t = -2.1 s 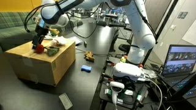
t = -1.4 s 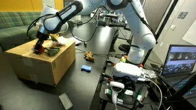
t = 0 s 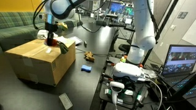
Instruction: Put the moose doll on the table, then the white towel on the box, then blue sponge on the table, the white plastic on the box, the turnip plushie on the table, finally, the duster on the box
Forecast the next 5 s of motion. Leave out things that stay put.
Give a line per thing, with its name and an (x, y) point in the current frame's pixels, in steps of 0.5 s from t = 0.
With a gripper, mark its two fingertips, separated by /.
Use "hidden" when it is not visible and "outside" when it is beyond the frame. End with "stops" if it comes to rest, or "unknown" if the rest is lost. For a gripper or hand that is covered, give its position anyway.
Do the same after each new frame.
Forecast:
red turnip plushie with green leaves: (56, 46) (72, 53) (81, 60) (87, 68) (83, 74) (78, 79) (75, 84) (73, 86) stops
gripper: (50, 47)/(50, 47) (67, 55)/(67, 55) (79, 61)/(79, 61) (83, 70)/(83, 70) (77, 78)/(77, 78) (74, 77)/(72, 79) (73, 74)/(69, 80) (74, 74)/(70, 81) (76, 78)/(72, 86) (75, 91)/(68, 100) (71, 99)/(63, 109)

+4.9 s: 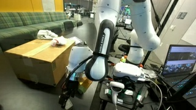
dark rectangular duster: (66, 101) (66, 101) (66, 101) (66, 101) (66, 101) (66, 101) (66, 101) (67, 100) (69, 97) (72, 94) (74, 86)
gripper: (72, 97)/(63, 107) (71, 105)/outside (70, 109)/outside (67, 107)/outside (63, 105)/outside (62, 98)/outside (65, 95)/(59, 107) (67, 94)/(62, 105) (69, 89)/(64, 99) (68, 91)/(65, 97) (70, 85)/(68, 91)

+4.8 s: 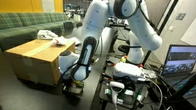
dark rectangular duster: (73, 90) (74, 79) (69, 62) (61, 47) (49, 48) (43, 49) stops
gripper: (70, 88)/(67, 94) (71, 79)/(68, 84) (67, 59)/(64, 62) (58, 47)/(54, 49) (44, 46)/(39, 47) (41, 48)/(35, 49) (43, 45)/(35, 46) (54, 36)/(48, 36) (72, 29)/(68, 28) (85, 30)/(81, 28) (85, 32)/(82, 32)

